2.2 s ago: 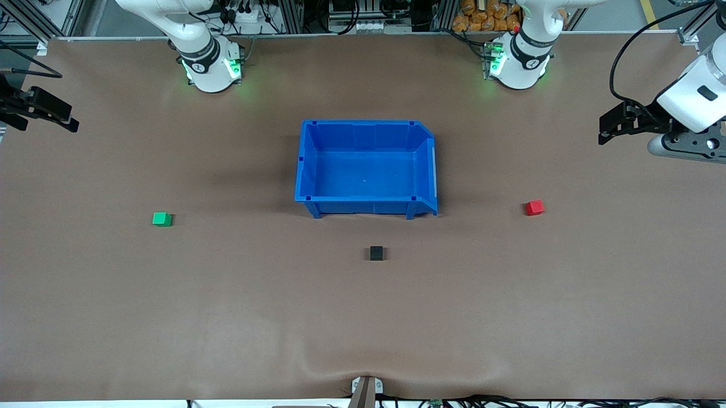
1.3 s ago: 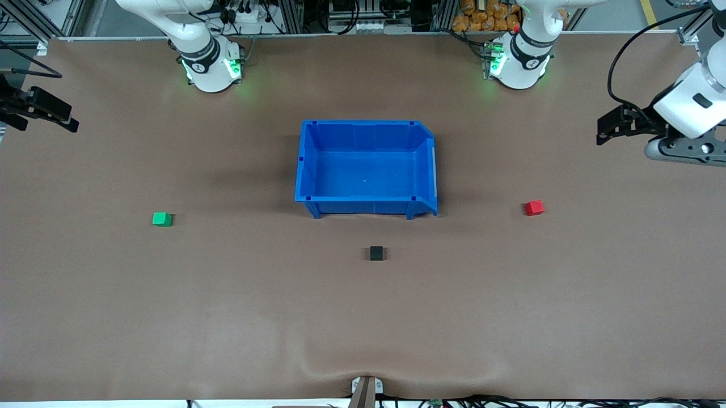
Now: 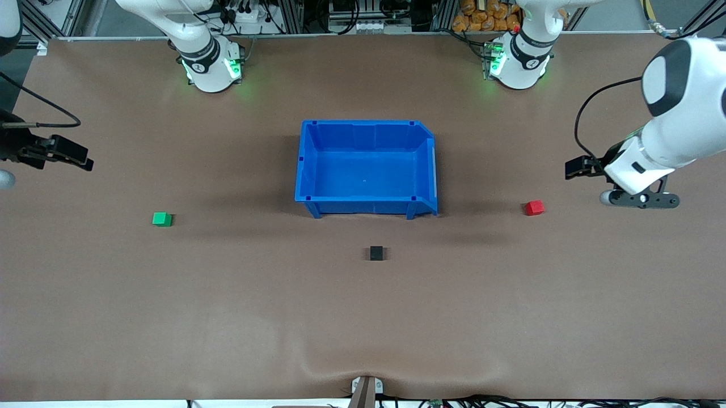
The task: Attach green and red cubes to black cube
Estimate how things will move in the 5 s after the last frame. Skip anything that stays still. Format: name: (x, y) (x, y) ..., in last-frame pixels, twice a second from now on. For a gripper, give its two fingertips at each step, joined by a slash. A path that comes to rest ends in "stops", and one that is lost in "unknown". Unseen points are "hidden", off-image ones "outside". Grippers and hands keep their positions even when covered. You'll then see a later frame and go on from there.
red cube: (534, 207) (534, 207) (534, 207) (534, 207) (534, 207) (534, 207) (534, 209) (532, 217) (529, 227) (507, 234) (451, 245)
robot's left gripper: (570, 179)/(610, 181) (553, 193)/(589, 195) (540, 207)/(573, 208) (528, 212)/(559, 212) (525, 215)/(553, 214) (521, 214)/(549, 212) (528, 216)/(541, 215) (530, 226)/(542, 222) (530, 237)/(540, 229) (509, 244)/(517, 232) (452, 253)/(457, 239)
robot's right gripper: (46, 165)/(90, 166) (60, 188)/(102, 190) (69, 200)/(109, 202) (80, 213)/(117, 217) (93, 223)/(128, 227) (111, 225)/(143, 229) (124, 225)/(155, 229) (130, 225)/(159, 229) (137, 227)/(165, 228) (147, 226)/(170, 225) (157, 223)/(168, 223)

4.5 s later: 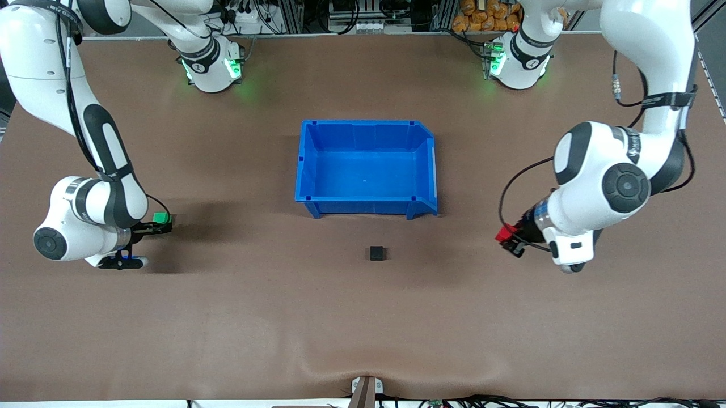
green cube: (162, 219) (162, 219) (160, 223) (178, 235) (206, 238) (230, 241) (257, 248) (288, 253) (311, 256) (331, 258) (351, 256)
red cube: (505, 235) (447, 246) (412, 257) (402, 254) (398, 252) (395, 254) stops
robot's left gripper: (506, 244)/(513, 232) (449, 254)/(454, 240) (416, 263)/(415, 249) (405, 259)/(404, 245) (401, 254)/(401, 241) (399, 257)/(399, 245) (395, 259)/(395, 246) (394, 258)/(394, 246) (391, 256)/(391, 244) (394, 274)/(394, 243) (441, 292)/(438, 257)
robot's right gripper: (148, 225)/(170, 225) (157, 223)/(169, 223) (156, 227)/(168, 228) (173, 236)/(184, 241) (200, 237)/(209, 245) (231, 236)/(238, 248) (252, 244)/(256, 257) (286, 249)/(288, 263) (313, 253)/(314, 266) (332, 253)/(332, 267) (350, 252)/(350, 264)

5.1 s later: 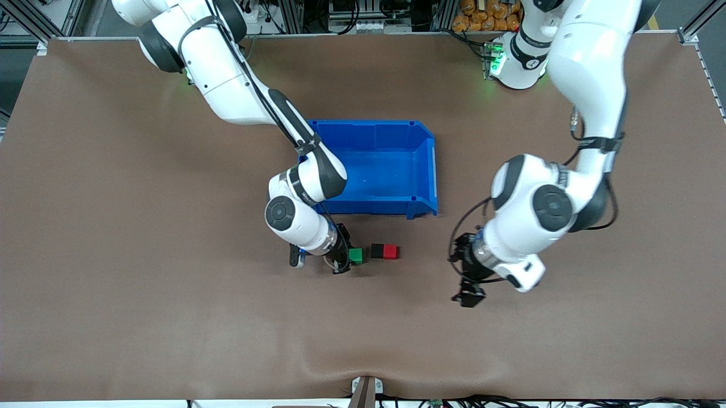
robot's left gripper: (456, 296)/(453, 259) (510, 279)/(515, 240) (569, 225)/(587, 192) (598, 175)/(630, 155) (600, 138)/(648, 131) (597, 124)/(647, 121) stops
robot's right gripper: (353, 251)/(353, 263) (362, 244)/(363, 256) (356, 241)/(356, 269) (335, 261)/(334, 292) (312, 278)/(309, 310) (273, 283)/(274, 316) (235, 275)/(244, 305) (184, 260)/(202, 287) (141, 236)/(165, 259) (103, 215)/(133, 234) (82, 199)/(118, 211)

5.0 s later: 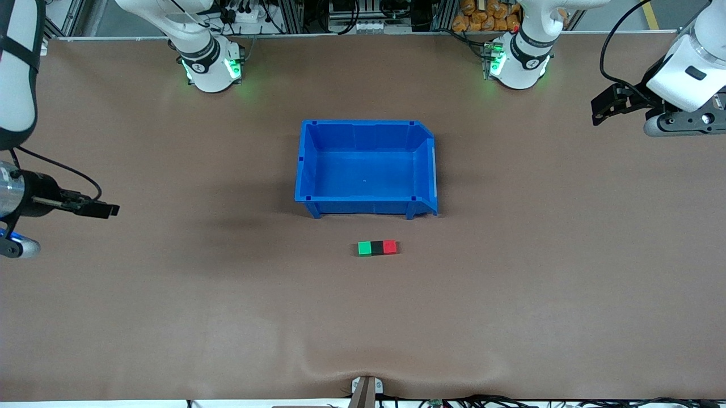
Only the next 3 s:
robot's right gripper: (81, 197)/(117, 210) (60, 172)/(99, 179) (49, 147)/(90, 152) (47, 134)/(90, 138) (36, 136)/(81, 139) (32, 140)/(79, 139) (30, 142)/(77, 142)

